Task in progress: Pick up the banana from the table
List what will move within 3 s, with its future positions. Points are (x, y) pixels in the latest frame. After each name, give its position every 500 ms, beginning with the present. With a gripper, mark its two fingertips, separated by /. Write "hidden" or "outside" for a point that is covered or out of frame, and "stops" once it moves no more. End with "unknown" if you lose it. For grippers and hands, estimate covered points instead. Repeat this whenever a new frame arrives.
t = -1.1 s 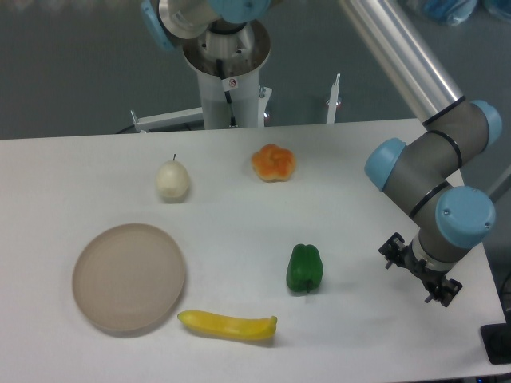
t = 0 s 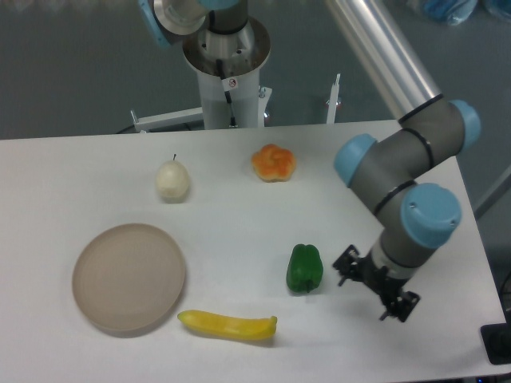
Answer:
yellow banana: (228, 326) (228, 326) (228, 326) (228, 327) (228, 328) (242, 329) (253, 330)
black robot gripper: (339, 284)/(382, 319) (295, 295)/(334, 332) (250, 306)/(286, 345) (234, 314)/(261, 349) (239, 322)/(256, 348) (258, 313)/(272, 335) (273, 307)/(283, 325)

